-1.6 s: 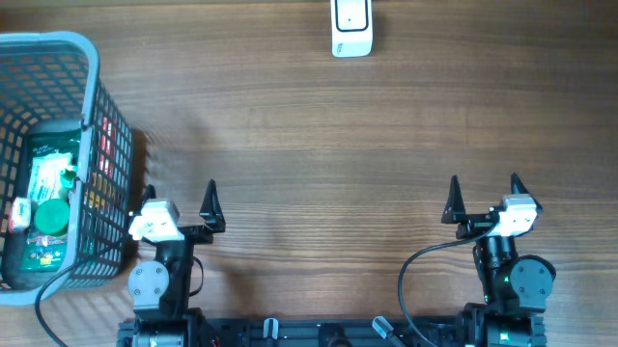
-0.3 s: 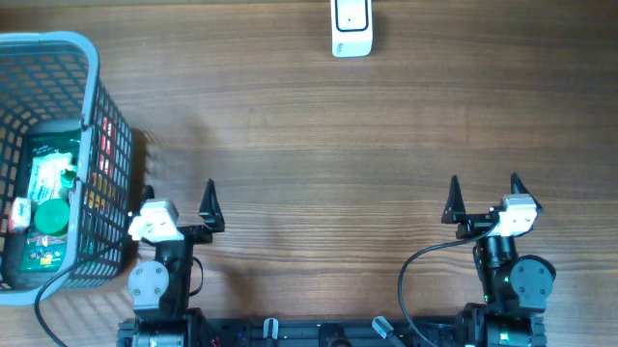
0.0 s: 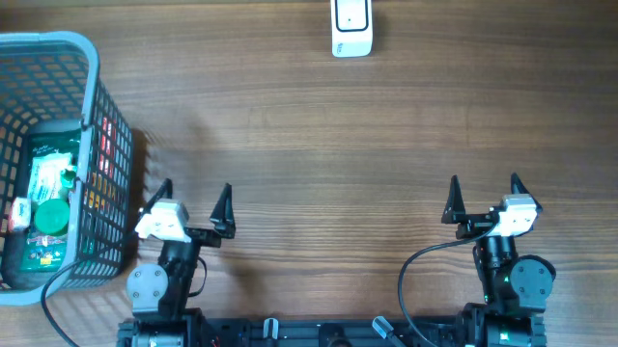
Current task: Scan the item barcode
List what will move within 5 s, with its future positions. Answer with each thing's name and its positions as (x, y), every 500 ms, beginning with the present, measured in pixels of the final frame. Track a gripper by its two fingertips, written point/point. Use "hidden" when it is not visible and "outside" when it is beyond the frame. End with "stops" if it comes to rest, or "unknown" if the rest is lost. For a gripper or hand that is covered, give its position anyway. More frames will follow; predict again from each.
small jar with green lid: (52, 218) hidden hidden hidden hidden (52, 218) (52, 218) hidden (23, 179) (81, 139) (193, 120)
robot's left gripper: (175, 181)/(224, 186) (149, 153)/(207, 161) (149, 108)/(202, 98) (24, 135)/(45, 73) (25, 221)/(21, 163) (57, 242)/(51, 193) (62, 242)/(55, 195) (71, 236)/(69, 209) (48, 210)/(46, 184) (28, 146)/(22, 113) (202, 115)/(223, 95)

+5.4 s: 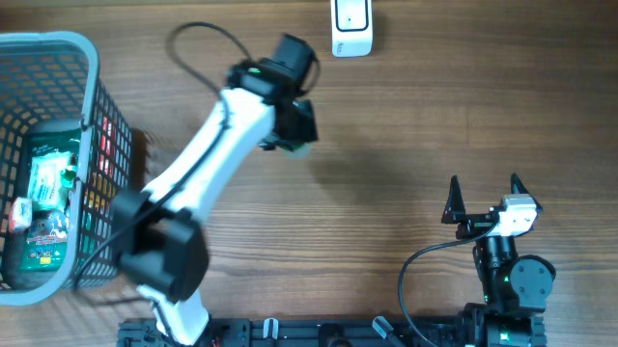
small jar with green lid: (297, 142) (317, 159) stops
robot's left gripper: (282, 140)/(308, 135) (305, 158)/(342, 164) (288, 131)/(337, 136) (109, 93)/(156, 48) (19, 163)/(36, 100) (62, 202)/(68, 150) (85, 211)/(89, 169) (86, 198)/(87, 178) (59, 183)/(59, 161) (54, 210)/(31, 157) (43, 221)/(6, 176)

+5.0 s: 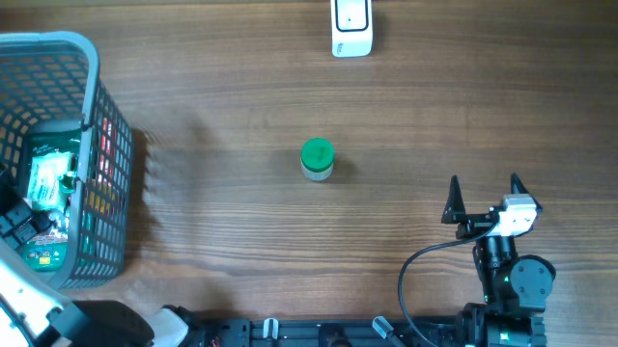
red sauce bottle with yellow label and green cap: (83, 192) (83, 192) (83, 192) (74, 187) (64, 182) (55, 176) (40, 137) (157, 86) (254, 107) (271, 119) (288, 131)
robot's left gripper: (43, 221)/(6, 176) (86, 222)/(57, 191) (94, 205)/(71, 171) (105, 189)/(92, 165) (102, 187)/(97, 176) (59, 179)/(51, 166) (23, 144)/(11, 126) (173, 86)/(174, 67) (264, 115)/(266, 100) (289, 132)/(291, 119) (291, 137)/(293, 121)

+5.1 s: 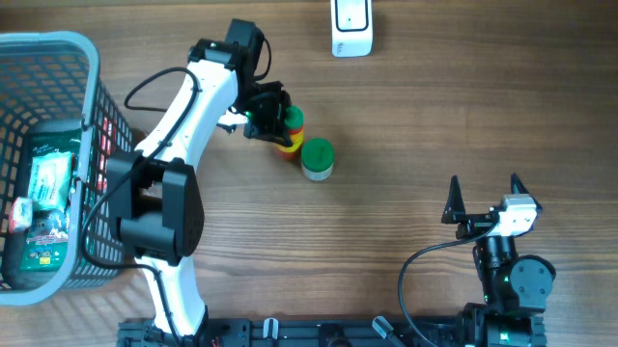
robot's left gripper: (291, 139)/(293, 123) (295, 153)/(300, 120) (278, 152)/(286, 106) (195, 140)/(205, 82) (16, 171)/outside (10, 209)/outside (15, 219)/(7, 178) (19, 227)/(21, 187) (18, 220)/(20, 187) (26, 218)/(28, 194) (27, 208)/(27, 208)

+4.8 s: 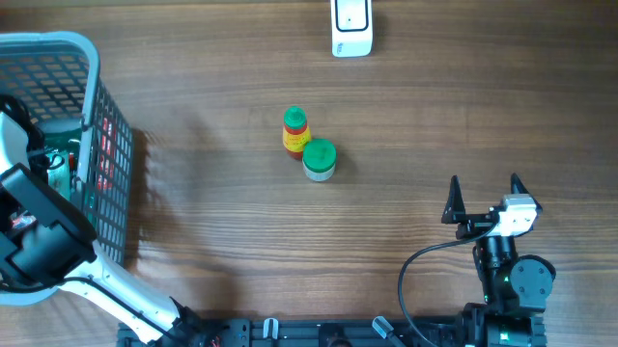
small pink and white packet: (22, 214) hidden (14, 104) hidden hidden hidden (295, 200) hidden hidden hidden (283, 196)
robot's left gripper: (28, 208)/(28, 208) outside (34, 123)/(34, 123) (184, 134)/(184, 134) (263, 192)/(263, 192) (288, 199)/(288, 199) (293, 199)/(295, 194) (292, 218)/(306, 178) (289, 234)/(305, 192) (273, 210)/(276, 201) (170, 178)/(170, 176)

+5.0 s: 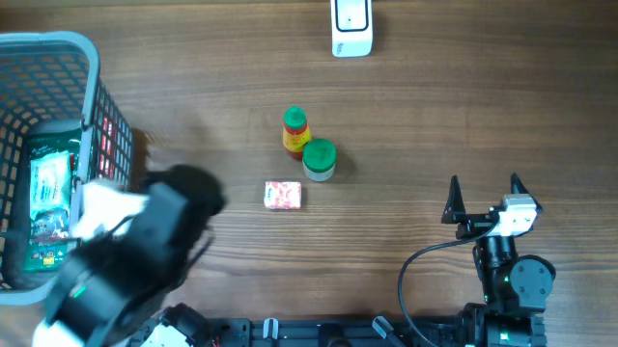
light teal wipes pack: (50, 184) (50, 184) (50, 184) (50, 184) (51, 190) (53, 194) (52, 197) (52, 197) (52, 197) (46, 179) (19, 133)
robot's left gripper: (170, 178)/(170, 176) outside (42, 233)/(7, 197) (57, 209)/(47, 174) (52, 199)/(52, 199) (10, 173)/(10, 173) outside (57, 213)/(16, 184) (71, 209)/(46, 193) (53, 192)/(43, 185) (12, 140)/outside

